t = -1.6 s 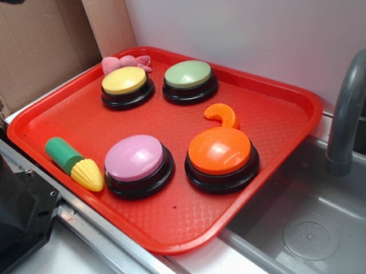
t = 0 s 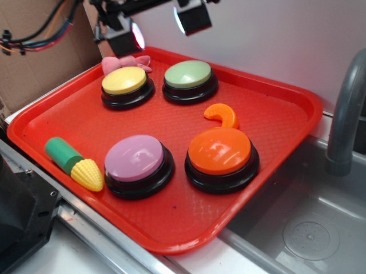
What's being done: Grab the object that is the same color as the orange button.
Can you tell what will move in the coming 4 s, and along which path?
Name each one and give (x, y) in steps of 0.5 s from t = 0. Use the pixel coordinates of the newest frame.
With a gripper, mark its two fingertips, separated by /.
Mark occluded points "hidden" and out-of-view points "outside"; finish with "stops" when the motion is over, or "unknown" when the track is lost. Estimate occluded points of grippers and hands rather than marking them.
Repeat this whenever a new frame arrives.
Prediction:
orange toy fruit slice: (222, 116) (222, 116) (222, 116) (222, 116) (223, 116) (224, 115) (220, 112) (196, 94) (157, 60)
robot's right gripper: (145, 54)/(196, 34) (184, 94)/(230, 77) (199, 118)/(243, 105) (207, 127)/(251, 117) (211, 128)/(254, 117) (219, 126)/(244, 119) (218, 126)/(242, 120) (193, 97)/(216, 93) (125, 50)/(146, 49)

